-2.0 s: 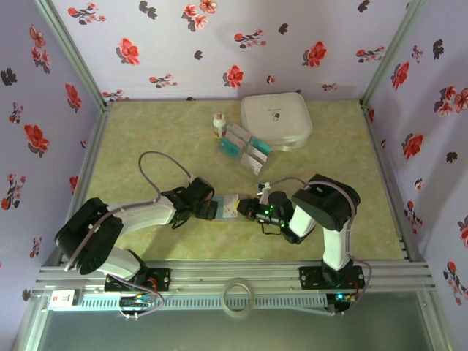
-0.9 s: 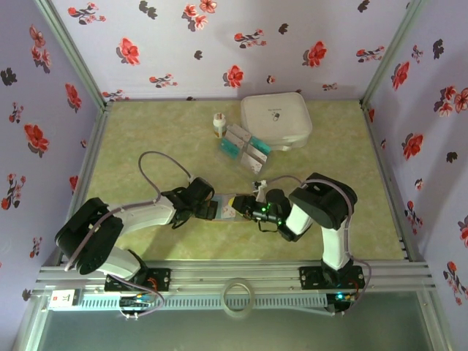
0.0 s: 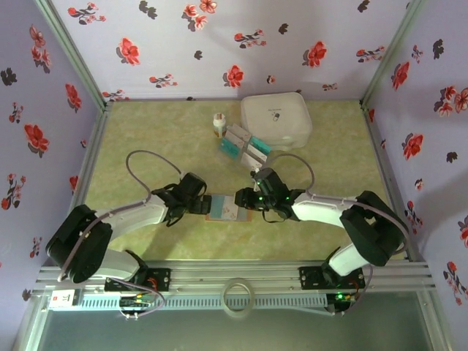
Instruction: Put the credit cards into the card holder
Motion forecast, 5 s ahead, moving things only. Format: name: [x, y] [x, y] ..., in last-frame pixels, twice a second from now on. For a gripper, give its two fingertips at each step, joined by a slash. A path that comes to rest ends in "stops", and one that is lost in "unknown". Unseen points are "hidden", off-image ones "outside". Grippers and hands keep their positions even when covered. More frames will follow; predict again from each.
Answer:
white floral credit card: [230, 208] [230, 208] [229, 208] [227, 208] [227, 208] [226, 208] [224, 208] [221, 208] stops
robot's right gripper: [236, 199]/[243, 200] [242, 203]/[245, 204] [240, 203]/[242, 203] [236, 202]/[239, 202] [242, 201]/[244, 201] [238, 203]/[238, 203] [233, 206]/[233, 206] [229, 205]/[229, 205] [226, 204]/[226, 204] [230, 202]/[230, 202] [230, 204]/[230, 204]

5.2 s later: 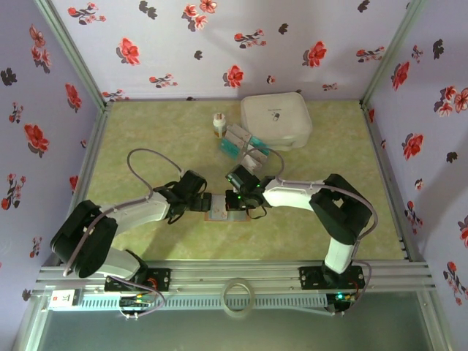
white floral credit card: [219, 208] [217, 207] [216, 206] [215, 206] [214, 206] [214, 206] [214, 206] [212, 206] stops
robot's left gripper: [180, 197]/[205, 199] [180, 197]/[205, 200] [175, 200]/[201, 201] [172, 201]/[197, 202] [174, 201]/[199, 202] [168, 199]/[194, 199] [169, 201]/[194, 201] [171, 200]/[196, 200] [172, 200]/[197, 200] [168, 197]/[194, 196] [171, 196]/[197, 196]
robot's right gripper: [230, 204]/[230, 204] [227, 204]/[227, 204] [225, 204]/[225, 204] [224, 204]/[224, 204] [218, 203]/[218, 203] [223, 201]/[223, 201] [224, 203]/[224, 203] [222, 204]/[222, 204] [219, 204]/[219, 204] [217, 200]/[221, 200] [234, 196]/[241, 196]

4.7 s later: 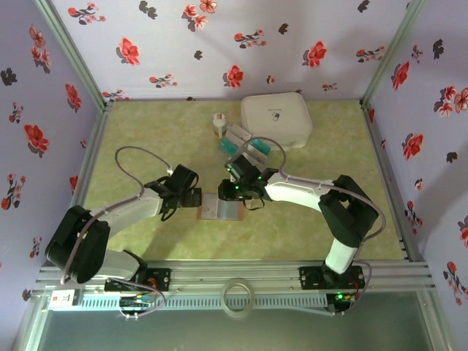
tan card holder with clear sleeves: [220, 207] [220, 207] [220, 207] [220, 207] [231, 205] stops
white floral credit card: [209, 206] [209, 206] [209, 206] [209, 206] [220, 206] stops
robot's left gripper: [169, 196]/[194, 195] [171, 196]/[197, 197] [171, 196]/[197, 197] [172, 197]/[198, 197] [174, 197]/[200, 199] [184, 198]/[210, 202] [187, 201]/[212, 205] stops
robot's right gripper: [222, 194]/[227, 194] [236, 200]/[243, 200] [240, 196]/[248, 196] [249, 204]/[254, 204] [264, 198]/[264, 198] [263, 190]/[271, 192] [253, 195]/[261, 197] [247, 195]/[255, 196] [247, 199]/[255, 200] [243, 199]/[252, 200] [232, 198]/[239, 199]

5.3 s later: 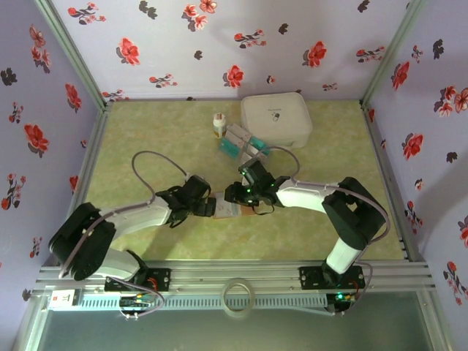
robot's left gripper: [185, 200]/[210, 203] [172, 193]/[198, 193] [173, 194]/[199, 195] [185, 198]/[210, 201] [190, 196]/[215, 199] stops
robot's right gripper: [226, 197]/[233, 199] [216, 200]/[223, 202] [214, 187]/[224, 189] [241, 166]/[267, 166] [248, 153]/[258, 150] [249, 158]/[255, 155] [250, 162]/[254, 159] [251, 162]/[254, 160] [251, 162]/[254, 160] [250, 160]/[250, 160] [248, 155]/[248, 155]

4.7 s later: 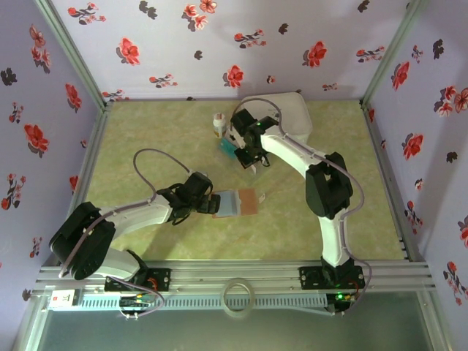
white floral credit card: [248, 163] [249, 167] [250, 195] [249, 194] [250, 196] [251, 197] [251, 197] [248, 196] [241, 193] stops
robot's right gripper: [249, 161]/[249, 161] [250, 163]/[250, 163] [252, 191]/[252, 191] [251, 191]/[251, 191] [252, 194]/[252, 194] [253, 195]/[253, 195] [253, 195]/[253, 195] [249, 190]/[249, 190] [246, 191]/[246, 191] stops

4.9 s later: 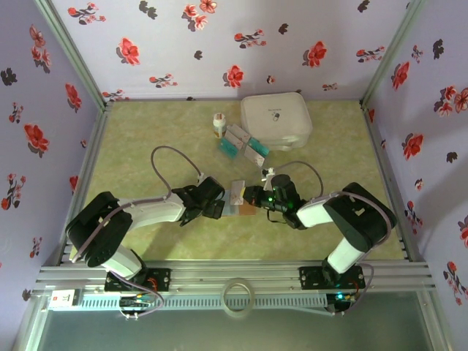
white floral credit card: [238, 193] [238, 195] [237, 197] [236, 199] [235, 200] stops
robot's left gripper: [192, 198]/[217, 205] [192, 198]/[216, 205] [192, 198]/[216, 205] [191, 198]/[216, 205] [191, 198]/[216, 205] [191, 198]/[216, 205] [191, 198]/[216, 205] [191, 198]/[216, 205] [190, 198]/[214, 205] [181, 195]/[207, 199] [180, 202]/[206, 206]
robot's right gripper: [243, 192]/[243, 192] [244, 194]/[244, 194] [241, 195]/[241, 195] [241, 197]/[241, 197] [240, 200]/[240, 200] [241, 201]/[241, 201] [241, 202]/[241, 202] [238, 201]/[238, 201] [233, 197]/[237, 200] [234, 191]/[243, 194] [243, 185]/[244, 185]

